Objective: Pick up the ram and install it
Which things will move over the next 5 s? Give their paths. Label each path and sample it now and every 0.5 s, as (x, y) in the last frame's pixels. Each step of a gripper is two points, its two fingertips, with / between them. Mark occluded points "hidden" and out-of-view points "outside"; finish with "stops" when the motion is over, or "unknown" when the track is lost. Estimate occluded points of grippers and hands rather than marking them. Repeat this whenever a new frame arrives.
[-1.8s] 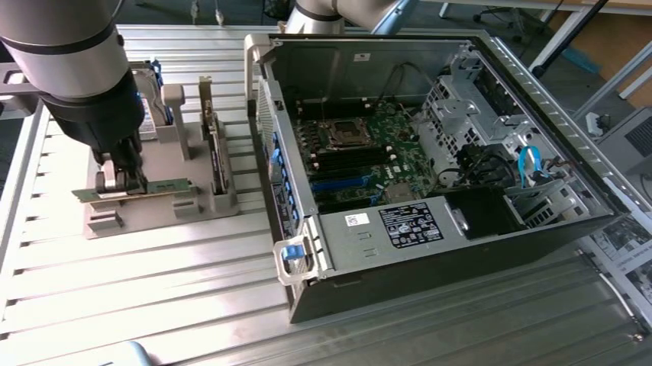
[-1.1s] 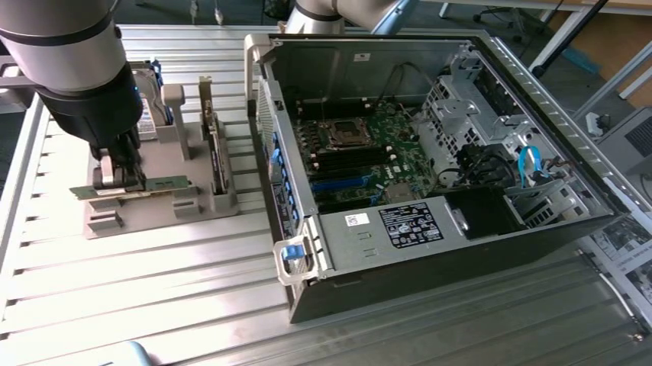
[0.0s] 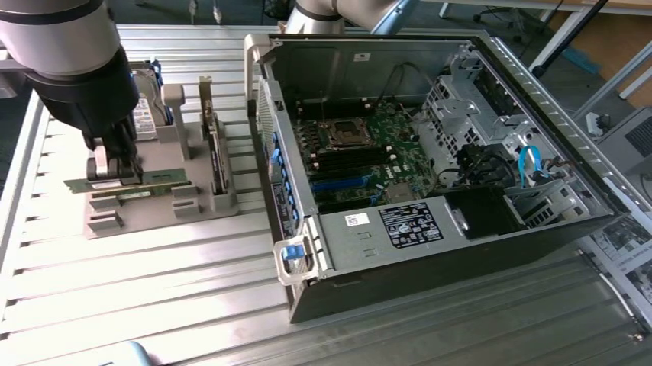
green RAM stick: (125, 181) (123, 178) (122, 175) (120, 172) (119, 169) (117, 166) (116, 164) (114, 162) (112, 158) (110, 155) (109, 153)
gripper: (132, 177)/(132, 179) (131, 174)/(130, 176) (129, 170)/(129, 172) (128, 167)/(128, 170) (127, 164)/(126, 167) (125, 162)/(125, 164) (124, 159)/(124, 161) (123, 156)/(123, 158) (122, 153)/(122, 156) (121, 151)/(120, 153) (119, 147)/(119, 150)

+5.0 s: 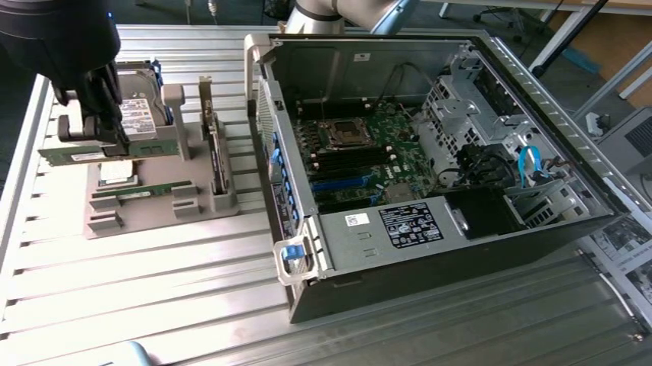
green RAM stick: (109, 153) (107, 148) (104, 144) (102, 140) (99, 135) (97, 131) (95, 127) (92, 123) (90, 119) (86, 113) (83, 108)
gripper: (119, 147)/(119, 150) (117, 143)/(117, 146) (115, 139)/(115, 141) (113, 134)/(113, 136) (111, 129)/(111, 132) (109, 125)/(109, 127) (107, 120)/(107, 123) (105, 116)/(105, 118) (103, 111)/(103, 114) (100, 106)/(100, 108) (97, 99)/(97, 102)

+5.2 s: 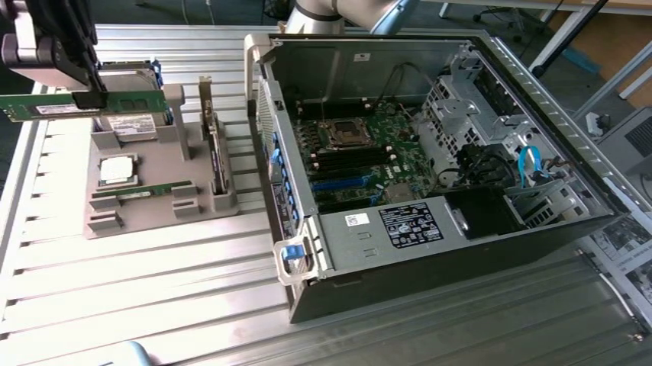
green RAM stick: (81, 106) (80, 104) (80, 103) (85, 103) (89, 103) (93, 103) (95, 102) (98, 102) (101, 102) stops
gripper: (96, 97)/(96, 99) (96, 95)/(95, 98) (96, 95)/(96, 97) (101, 95)/(101, 97) (105, 95)/(105, 97) (109, 95)/(108, 97) (111, 94)/(110, 97) (113, 94)/(113, 97) (115, 94)/(115, 97) stops

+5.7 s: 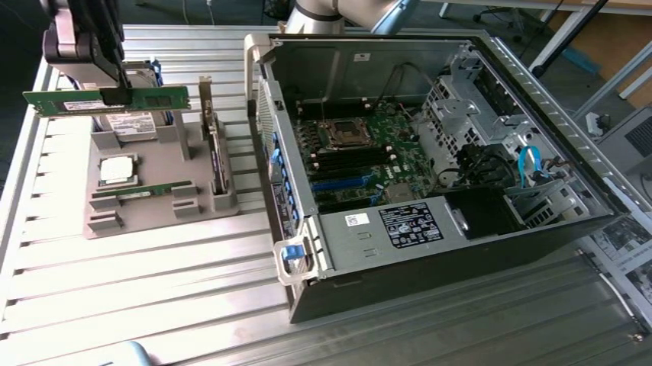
green RAM stick: (107, 101) (109, 101) (111, 101) (114, 101) (117, 101) (120, 101) (124, 100) (128, 100) (132, 100) (135, 100) (140, 100)
gripper: (122, 94)/(122, 96) (124, 94)/(123, 96) (126, 94)/(125, 96) (129, 94)/(128, 96) (131, 94)/(131, 96) (134, 94)/(134, 96) (138, 93)/(138, 96) (142, 93)/(142, 96) (145, 93)/(145, 96) (149, 93)/(149, 95) (153, 93)/(153, 95)

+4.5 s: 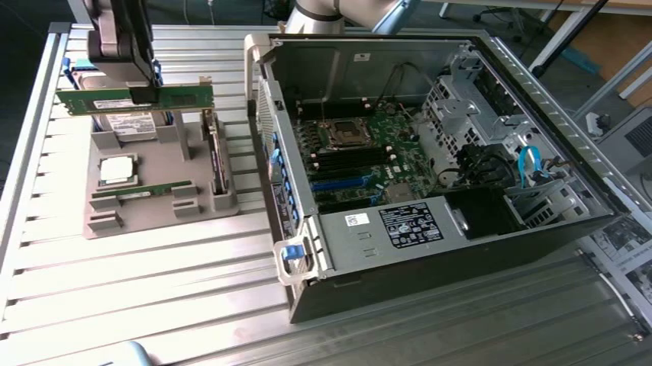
green RAM stick: (135, 100) (140, 100) (144, 100) (149, 100) (153, 99) (158, 99) (163, 98) (167, 98) (172, 98) (176, 98) (180, 98)
gripper: (149, 93)/(149, 95) (153, 93)/(153, 95) (157, 93)/(157, 95) (161, 92)/(161, 95) (165, 92)/(165, 95) (168, 92)/(168, 95) (172, 92)/(172, 94) (177, 92)/(177, 94) (184, 92)/(184, 94) (188, 91)/(188, 94) (192, 91)/(192, 94)

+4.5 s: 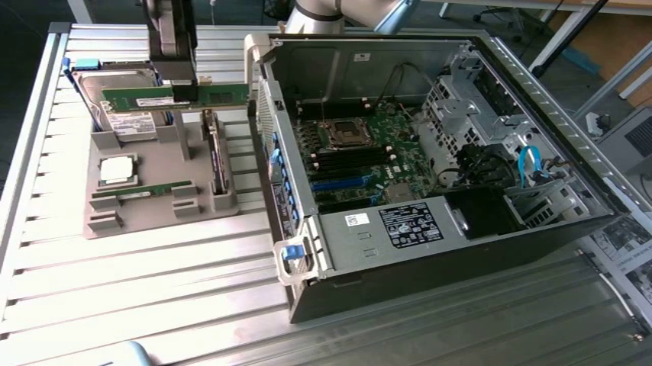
green RAM stick: (176, 98) (180, 98) (184, 97) (188, 97) (192, 97) (195, 97) (199, 97) (202, 97) (206, 97) (210, 96) (215, 96)
gripper: (188, 91)/(188, 94) (192, 91)/(192, 94) (196, 91)/(196, 93) (199, 91)/(199, 93) (202, 91)/(203, 93) (205, 91)/(205, 93) (208, 91)/(208, 93) (212, 90)/(213, 93) (216, 90)/(216, 93) (220, 90)/(220, 92) (225, 90)/(226, 92)

